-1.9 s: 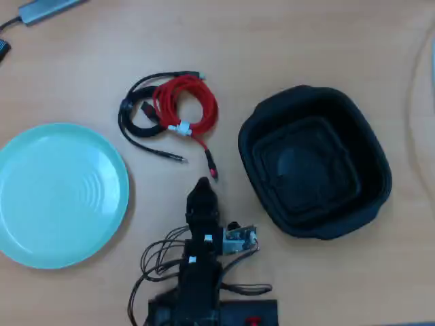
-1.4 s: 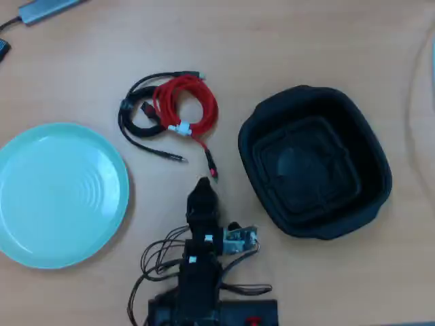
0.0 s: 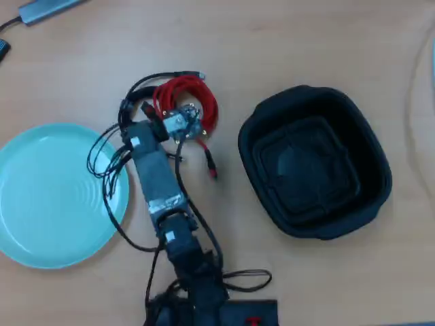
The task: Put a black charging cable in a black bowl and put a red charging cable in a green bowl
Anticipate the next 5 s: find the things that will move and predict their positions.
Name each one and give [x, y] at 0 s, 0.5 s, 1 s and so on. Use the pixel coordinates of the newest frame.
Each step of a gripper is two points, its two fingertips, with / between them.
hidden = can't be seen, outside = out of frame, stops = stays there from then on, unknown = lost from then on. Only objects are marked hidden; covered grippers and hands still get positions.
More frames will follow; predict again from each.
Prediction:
black charging cable: [150, 113] [150, 113] [150, 113] [150, 113] [150, 113] [150, 113] [150, 113] [149, 116] [145, 127] [136, 147] [132, 158]
gripper: [146, 132]/[149, 148] [133, 130]/[133, 145] [127, 117]/[126, 147] [130, 114]/[128, 151] [139, 117]/[130, 151] [145, 115]/[131, 148] [139, 134]/[133, 147] [134, 146]/[134, 147] [125, 142]/[125, 142] [113, 134]/[113, 134] [89, 152]/[89, 152]

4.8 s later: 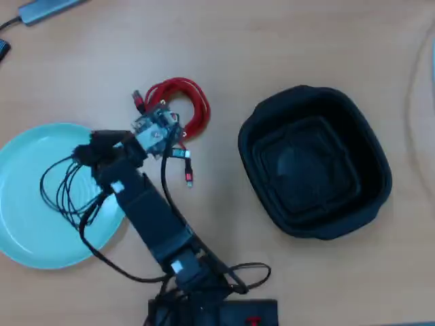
black charging cable: [132, 158] hidden hidden hidden [235, 179] [243, 174] [257, 166] [271, 159] [287, 154] [293, 152] [297, 154]
gripper: [104, 139]/[104, 139] [72, 169]/[72, 169] [94, 151]/[94, 151] [183, 124]/[183, 124] [216, 137]/[216, 137] [227, 150]/[227, 150] [252, 132]/[252, 132] [273, 148]/[273, 148] [283, 158]/[283, 158] [291, 148]/[283, 162] [296, 129]/[282, 157]

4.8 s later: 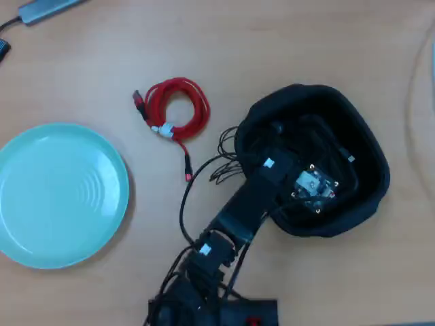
red charging cable: [176, 113] [176, 113] [176, 113] [176, 113] [176, 113] [176, 113] [176, 113] [174, 113] [167, 115] [166, 115] [155, 113]
gripper: [296, 139]/[282, 164] [259, 115]/[252, 145] [182, 108]/[189, 138] [174, 104]/[173, 133] [167, 116]/[160, 144] [160, 99]/[154, 126] [164, 109]/[157, 134] [165, 111]/[159, 136] [162, 132]/[161, 135] [161, 126]/[160, 130] [150, 108]/[149, 112]

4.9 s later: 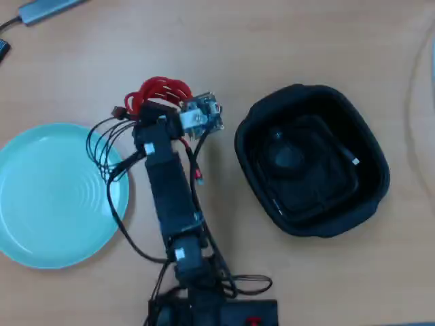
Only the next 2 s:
red charging cable: [162, 111] [128, 120] [71, 160] [66, 174] [60, 189]
gripper: [154, 108]/[153, 112] [116, 121]/[116, 125] [63, 161]/[64, 165] [41, 185]/[43, 189] [32, 188]/[35, 193]

